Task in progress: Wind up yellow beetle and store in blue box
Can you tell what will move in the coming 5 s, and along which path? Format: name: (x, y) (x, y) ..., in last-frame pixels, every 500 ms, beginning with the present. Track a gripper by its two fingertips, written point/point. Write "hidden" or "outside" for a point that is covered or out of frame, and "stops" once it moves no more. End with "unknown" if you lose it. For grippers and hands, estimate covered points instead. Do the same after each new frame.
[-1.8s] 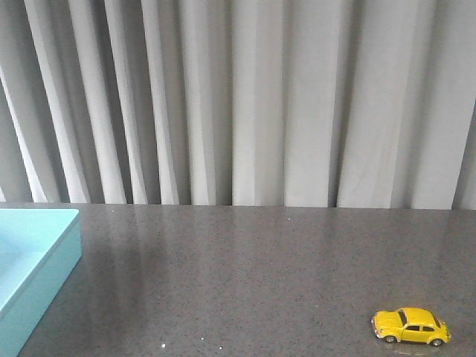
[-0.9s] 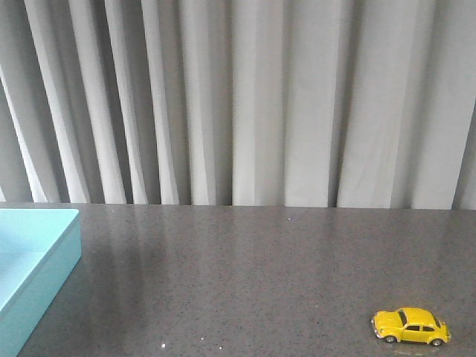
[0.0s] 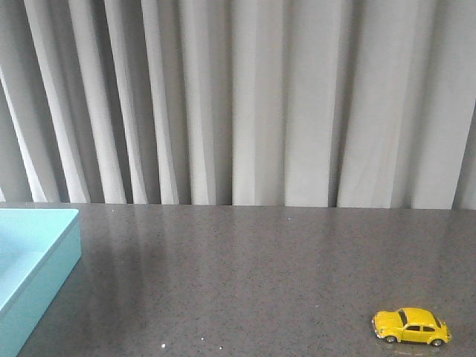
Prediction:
yellow toy beetle car: (411, 327) (411, 327) (411, 327) (411, 327) (411, 327) (411, 327) (411, 327) (411, 327) (411, 327) (429, 328) hidden
robot's right gripper: outside outside outside outside outside outside (439, 296)/outside (414, 307)/(451, 310) (406, 323)/(442, 327) (427, 326)/(465, 330) outside

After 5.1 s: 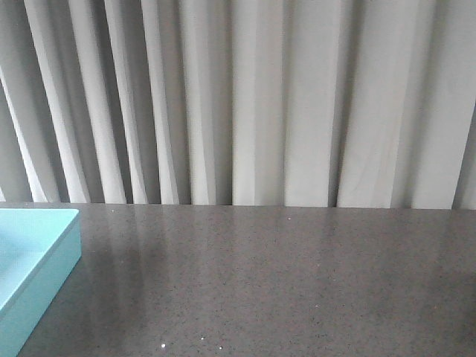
yellow toy beetle car: hidden hidden (396, 318) (211, 290) (134, 279) (97, 274) stops
robot's left gripper: outside outside outside outside outside outside outside/(4, 283) (61, 240)/(71, 267) (91, 249)/(95, 273) (97, 260)/(99, 283) (101, 263)/(103, 286)
robot's right gripper: outside outside (462, 252)/outside outside outside stops

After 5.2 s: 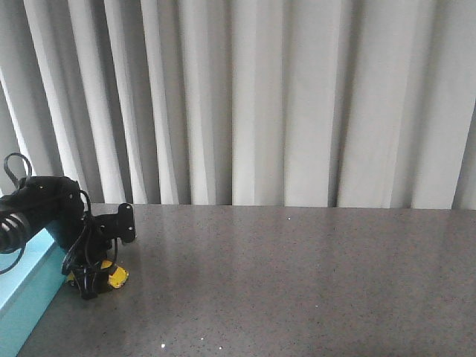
yellow toy beetle car: (97, 274) (97, 275) (100, 277) (101, 245) (57, 194) hidden hidden (1, 272) (3, 283) stops
robot's left gripper: (102, 266)/(104, 289) (102, 267)/(103, 288) (106, 267)/(108, 287) (107, 229)/(111, 246) (59, 175)/(70, 192) outside outside outside outside outside/(13, 217) outside

